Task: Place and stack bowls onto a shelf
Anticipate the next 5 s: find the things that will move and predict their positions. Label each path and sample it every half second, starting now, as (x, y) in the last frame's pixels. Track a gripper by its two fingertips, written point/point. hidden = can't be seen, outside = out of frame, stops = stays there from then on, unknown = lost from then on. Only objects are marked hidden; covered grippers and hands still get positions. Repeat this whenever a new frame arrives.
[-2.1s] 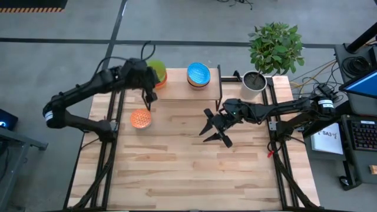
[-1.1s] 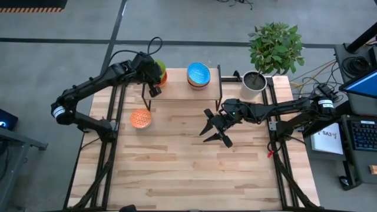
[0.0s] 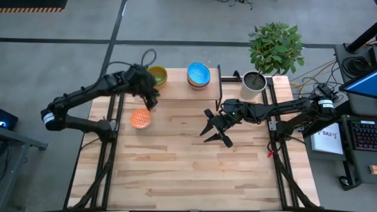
orange patterned bowl: (141, 119) (141, 119) (141, 119) (141, 119) (141, 119) (144, 120) (153, 123) (162, 131) (165, 127) (178, 108) (190, 89)
robot's left gripper: (159, 92)/(160, 94) (152, 121)/(153, 123) (148, 124)/(152, 128) (148, 124)/(152, 129) (150, 124)/(153, 128) (152, 126)/(153, 127) (158, 134)/(158, 134) (167, 144)/(167, 144) (167, 144)/(167, 144) (174, 139)/(174, 139) (190, 107)/(190, 107)
robot's right gripper: (203, 141)/(200, 136) (204, 141)/(200, 136) (204, 141)/(200, 136) (204, 142)/(201, 136) (204, 142)/(201, 136) (204, 142)/(201, 136) (205, 142)/(201, 137) (205, 142)/(202, 137) (205, 143)/(202, 137) (214, 144)/(210, 139) (225, 145)/(221, 140)

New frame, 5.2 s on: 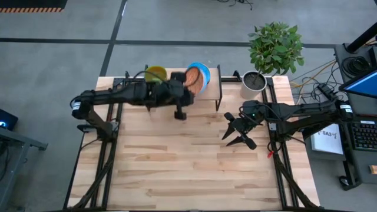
orange patterned bowl: (195, 81) (199, 66) (199, 66) (199, 69) (199, 71) stops
robot's left gripper: (194, 94)/(194, 94) (198, 75)/(198, 75) (199, 77)/(199, 78) (199, 79)/(199, 80) (199, 77)/(200, 82) (200, 74)/(200, 80) (195, 80)/(195, 84) (190, 120)/(189, 125) (163, 117)/(163, 122) (153, 118)/(153, 120) (152, 121)/(152, 123)
robot's right gripper: (226, 145)/(223, 140) (226, 145)/(222, 140) (226, 145)/(222, 140) (226, 145)/(222, 140) (226, 145)/(222, 140) (226, 145)/(222, 140) (225, 145)/(222, 140) (218, 139)/(215, 135) (218, 129)/(217, 126) (220, 126)/(219, 124) (227, 119)/(226, 117)

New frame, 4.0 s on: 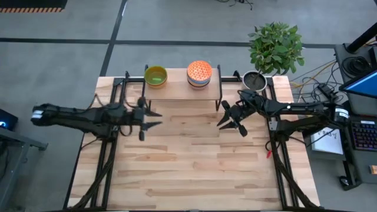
robot's left gripper: (163, 117)/(163, 122) (153, 118)/(153, 120) (152, 121)/(152, 123) (153, 122)/(152, 124) (152, 116)/(153, 118) stops
robot's right gripper: (218, 129)/(217, 126) (220, 126)/(219, 124) (227, 119)/(226, 117) (236, 121)/(235, 119) (241, 118)/(241, 118) (239, 115)/(239, 115) (239, 103)/(239, 103) (242, 111)/(242, 111) (241, 126)/(241, 126) stops

